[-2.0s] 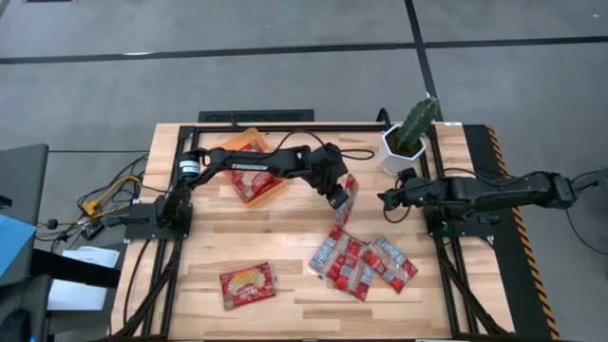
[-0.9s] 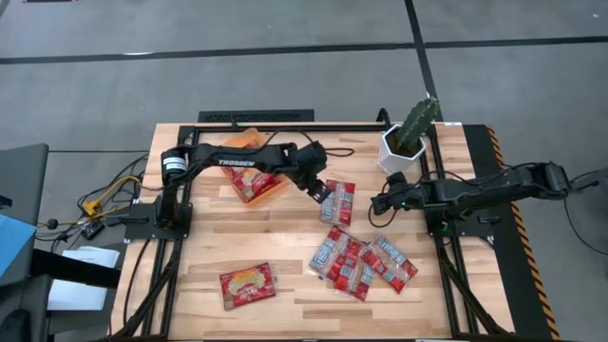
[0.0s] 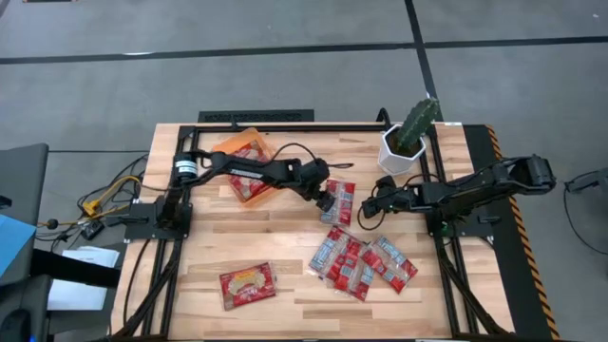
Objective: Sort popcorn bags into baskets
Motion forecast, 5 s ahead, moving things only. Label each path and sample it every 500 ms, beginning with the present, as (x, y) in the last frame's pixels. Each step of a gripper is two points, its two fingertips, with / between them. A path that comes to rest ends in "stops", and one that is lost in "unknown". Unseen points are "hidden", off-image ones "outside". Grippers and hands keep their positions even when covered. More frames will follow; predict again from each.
red popcorn bag: (337, 202) (337, 202) (342, 204) (342, 207) (341, 204) (285, 164) (244, 136) (242, 138) (238, 146) (240, 151) (240, 155)
robot's left gripper: (321, 193)/(329, 200) (324, 199)/(333, 204) (332, 202)/(338, 206) (336, 207)/(336, 207) (335, 197)/(335, 197) (281, 158)/(281, 158) (240, 129)/(240, 129) (236, 130)/(236, 130) (234, 137)/(234, 137) (234, 147)/(234, 147) (236, 136)/(237, 141)
robot's right gripper: (362, 203)/(371, 200) (358, 206)/(367, 202) (349, 206)/(357, 202) (351, 205)/(358, 200) (365, 196)/(372, 193) (371, 192)/(378, 189) stops

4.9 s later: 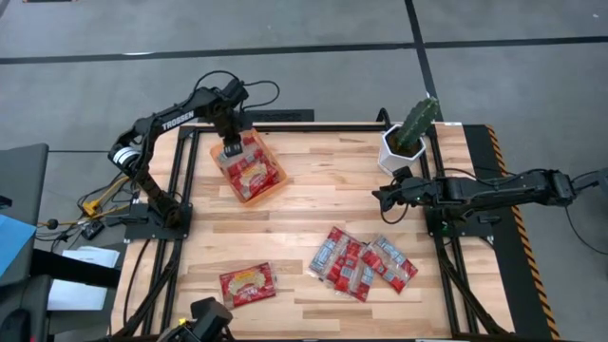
red popcorn bag: (389, 263) (389, 263) (389, 263) (390, 270) (375, 256) (365, 240) (362, 234) (360, 230) (356, 221) (354, 215) (354, 212)
red popcorn bag: (335, 255) (335, 255) (335, 255) (335, 255) (331, 256) (326, 258) stops
robot's left gripper: (237, 139)/(238, 142) (251, 149)/(254, 156) (303, 184)/(303, 195) (316, 198)/(318, 207) (321, 206)/(322, 214) (325, 205)/(326, 213) (337, 194)/(339, 199) (340, 207)/(343, 211) (338, 212)/(341, 216) (334, 214)/(338, 218) (333, 217)/(337, 221)
robot's right gripper: (372, 192)/(380, 189) (373, 202)/(380, 198) (388, 249)/(394, 242) (401, 272)/(409, 265) (384, 253)/(392, 245) (350, 214)/(357, 207) (365, 243)/(369, 239) (373, 252)/(376, 249) (361, 237)/(364, 234) (357, 234)/(359, 231) (351, 230)/(353, 227)

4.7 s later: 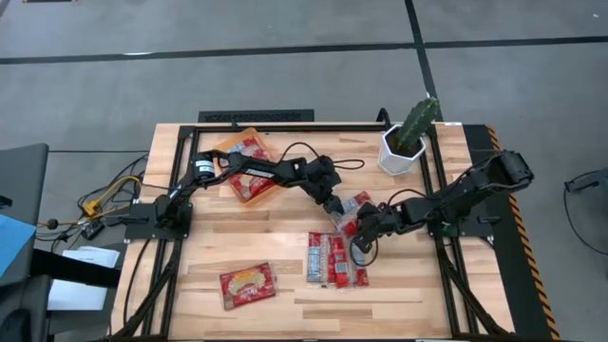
red popcorn bag: (354, 215) (354, 210) (354, 206) (317, 189) (271, 169) (253, 171) (255, 177) stops
robot's left gripper: (333, 216)/(338, 220) (333, 218)/(337, 221) (341, 208)/(341, 208) (329, 178)/(329, 178) (260, 157)/(260, 157) (250, 179)/(250, 179) (243, 173)/(249, 177) (244, 152)/(252, 159) (280, 197)/(285, 205) (296, 239)/(306, 245) (304, 256)/(315, 259)
robot's right gripper: (356, 231)/(358, 228) (351, 230)/(353, 227) (362, 235)/(364, 232) (378, 236)/(380, 233) (377, 236)/(379, 234) (375, 238)/(378, 235) (374, 239)/(376, 236) (374, 239)/(376, 236) (375, 242)/(377, 239) (374, 259)/(375, 256) (367, 261)/(369, 258)

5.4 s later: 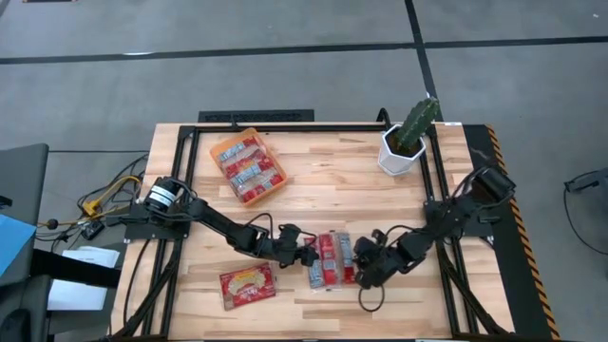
red popcorn bag: (323, 261) (325, 261) (326, 261) (327, 261) (327, 261) (325, 260) (322, 258) (313, 245) (320, 247) (290, 207) (250, 158)
red popcorn bag: (337, 258) (336, 255) (335, 252) (345, 247) (363, 242) (373, 238) stops
robot's left gripper: (308, 257)/(318, 259) (311, 253)/(319, 256) (313, 253)/(324, 257) (315, 250)/(326, 254) (315, 250)/(326, 255) (314, 251)/(325, 255) (311, 252)/(323, 255) (312, 251)/(322, 254) (320, 251)/(321, 251) (307, 209)/(307, 209) (250, 156)/(250, 156)
robot's right gripper: (352, 259)/(354, 255) (340, 257)/(342, 252) (351, 253)/(353, 249) (341, 264)/(341, 264) (363, 260)/(364, 259) (352, 264)/(352, 263) (338, 268)/(338, 268) (330, 259)/(330, 258) (351, 255)/(352, 254) (365, 243)/(365, 242) (361, 230)/(362, 229)

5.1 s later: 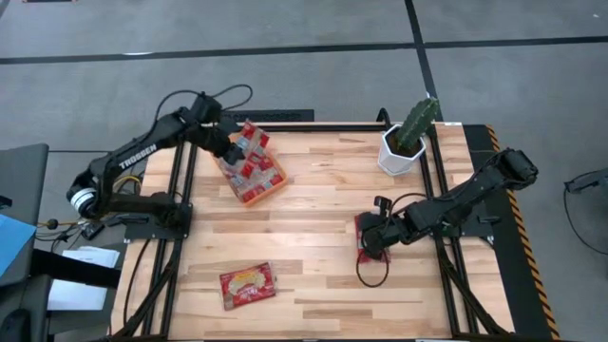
red popcorn bag: (373, 238) (373, 238) (373, 238) (373, 238) (373, 238) (373, 238) (373, 238) (373, 238) (372, 238) (367, 235) (348, 221)
robot's left gripper: (245, 155)/(245, 155) (233, 153)/(233, 154) (233, 155)/(234, 156) (231, 151)/(233, 156) (225, 134)/(232, 145) (228, 128)/(232, 132) (243, 146)/(243, 146) (257, 133)/(259, 135) (302, 182)/(312, 190) (320, 217)/(331, 221) (326, 220)/(337, 221)
robot's right gripper: (361, 229)/(361, 227) (356, 221)/(357, 219) (356, 220)/(356, 219) (356, 220)/(356, 219) (356, 220)/(357, 219) (356, 220)/(357, 219) (356, 220)/(357, 219) (368, 230)/(369, 229) (383, 247)/(385, 245) (387, 249)/(389, 247) (362, 229)/(364, 227)

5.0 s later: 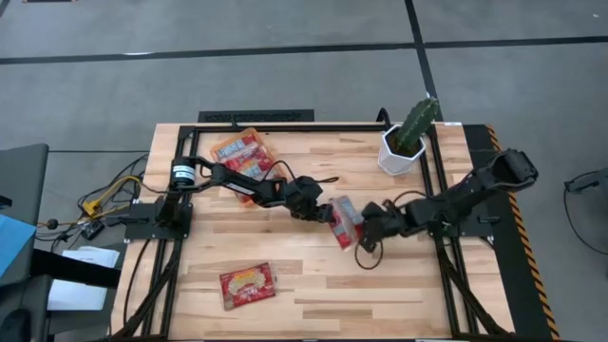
red popcorn bag: (348, 221) (345, 219) (344, 219) (338, 221) (340, 222) (340, 223) (332, 220) (327, 217) (330, 213) (307, 189) (257, 153)
robot's left gripper: (326, 220)/(337, 221) (326, 215)/(337, 216) (326, 214)/(337, 215) (327, 212)/(338, 212) (329, 212)/(336, 212) (325, 216)/(335, 216) (321, 216)/(333, 217) (324, 216)/(332, 216) (332, 214)/(333, 214) (324, 188)/(324, 188) (254, 146)/(254, 146)
robot's right gripper: (362, 229)/(364, 227) (367, 217)/(368, 216) (359, 223)/(359, 222) (349, 225)/(349, 225) (343, 222)/(343, 221) (362, 227)/(362, 226) (345, 228)/(346, 227) (341, 228)/(341, 227) (356, 214)/(356, 213) (373, 196)/(373, 196) (371, 198)/(372, 198)

